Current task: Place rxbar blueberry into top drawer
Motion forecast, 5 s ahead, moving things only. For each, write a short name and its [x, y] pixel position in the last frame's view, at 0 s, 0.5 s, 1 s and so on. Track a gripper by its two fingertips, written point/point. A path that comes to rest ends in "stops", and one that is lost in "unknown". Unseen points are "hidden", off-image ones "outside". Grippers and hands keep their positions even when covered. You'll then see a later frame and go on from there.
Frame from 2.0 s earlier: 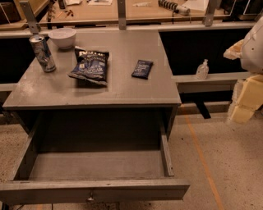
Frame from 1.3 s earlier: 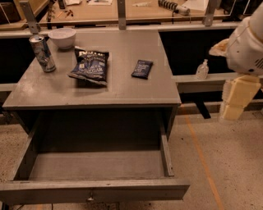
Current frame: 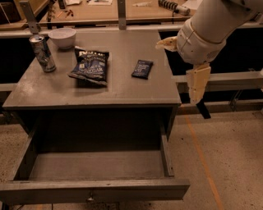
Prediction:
robot gripper: [156, 47]/[194, 103] [155, 43]/[196, 93] [153, 39]/[198, 81] [141, 48]/[191, 78] [141, 54]/[192, 76] [132, 52]/[182, 73] [125, 50]/[173, 69] [116, 57]/[165, 70] [120, 64]/[160, 74] [126, 69]/[154, 75] [130, 69]/[146, 73]

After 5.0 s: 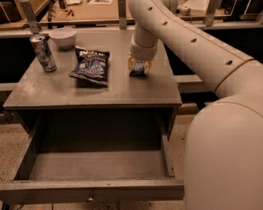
dark blue rxbar blueberry snack bar: [139, 67] [133, 68] [131, 73] [130, 77] [128, 74] [133, 87] stops
robot gripper: [130, 69]/[146, 73] [132, 71]/[140, 73] [133, 72]/[138, 75] [132, 72]/[137, 75] [129, 67]/[134, 70] [115, 60]/[144, 74] [103, 48]/[155, 73] [97, 61]/[153, 72] [97, 72]/[152, 72] [100, 82]/[151, 74] [107, 90]/[149, 80]

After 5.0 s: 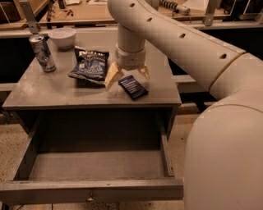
dark blue rxbar blueberry snack bar: [133, 87] [134, 87] [133, 88] [127, 90] [115, 94] [109, 98] [106, 107] [100, 125] [95, 144] [98, 155] [99, 159]
robot gripper: [107, 90]/[149, 80] [115, 91]/[146, 83] [122, 89]/[140, 83] [116, 90]/[134, 86] [104, 91]/[125, 94] [98, 94]/[119, 99] [96, 102]/[117, 109] [90, 121]/[110, 129] [85, 137]/[105, 144] [80, 136]/[110, 145] [87, 125]/[116, 134]

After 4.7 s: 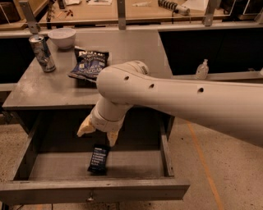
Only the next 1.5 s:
robot gripper: [78, 136]/[112, 146] [91, 120]/[118, 129] [104, 104]/[123, 112] [113, 94]/[127, 100]

